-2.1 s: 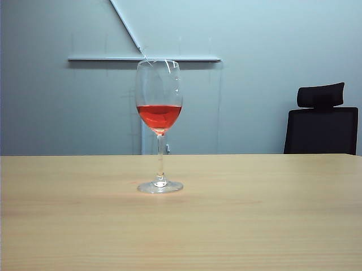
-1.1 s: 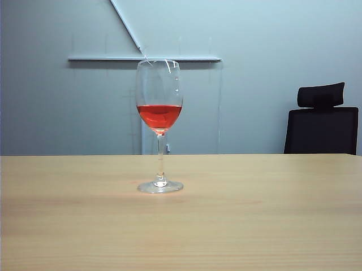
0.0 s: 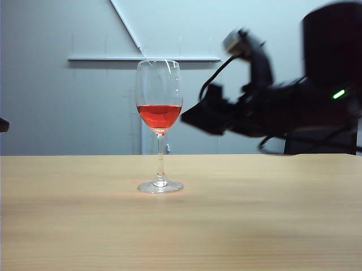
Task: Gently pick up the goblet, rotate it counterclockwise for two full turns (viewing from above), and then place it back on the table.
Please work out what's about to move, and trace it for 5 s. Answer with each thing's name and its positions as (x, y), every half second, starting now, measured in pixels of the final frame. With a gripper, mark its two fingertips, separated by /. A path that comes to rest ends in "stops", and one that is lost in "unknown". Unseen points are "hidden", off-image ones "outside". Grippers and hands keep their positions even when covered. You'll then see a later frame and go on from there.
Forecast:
goblet with red liquid: (159, 123) (159, 123) (159, 123) (159, 123) (163, 122) (168, 110) (180, 84) (199, 68) (194, 66) (181, 71) (221, 85)
robot's left gripper: (8, 127)/(8, 127) (8, 127)/(8, 127) (8, 127)/(8, 127) (8, 127)/(8, 127) (8, 127)/(8, 127) (7, 125)/(7, 125) (4, 99)/(4, 99) (3, 93)/(3, 93) stops
robot's right gripper: (181, 119)/(207, 122) (148, 139)/(172, 140) (142, 142)/(165, 143) (145, 143)/(160, 143) (150, 143)/(155, 143) (152, 142)/(154, 143) (165, 105)/(167, 107) (190, 89)/(193, 90) (180, 96)/(182, 95) (175, 102)/(178, 101) (210, 102)/(213, 104)

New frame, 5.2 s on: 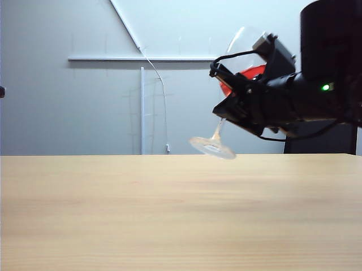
goblet with red liquid: (236, 90) (209, 94) (181, 86) (178, 80) (197, 86) (187, 114) (179, 121) (177, 122) stops
robot's left gripper: (3, 92)/(3, 92) (3, 92)/(3, 92) (3, 92)/(3, 92) (3, 92)/(3, 92) (3, 92)/(3, 92) (3, 92)/(3, 92) (3, 92)/(3, 92) (3, 92)/(3, 92) outside outside outside
robot's right gripper: (214, 111)/(216, 112) (194, 120)/(197, 121) (174, 119)/(177, 119) (158, 102)/(161, 103) (181, 110)/(183, 111) (173, 143)/(175, 143) (167, 144)/(170, 144) (165, 156)/(183, 156) (232, 98)/(233, 98) (313, 23)/(315, 23) (330, 19)/(332, 20)

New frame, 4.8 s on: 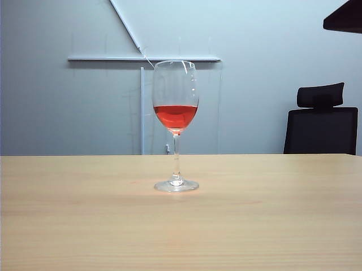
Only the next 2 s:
robot's right gripper: (330, 20)/(331, 20) (331, 20)/(333, 20) outside outside outside

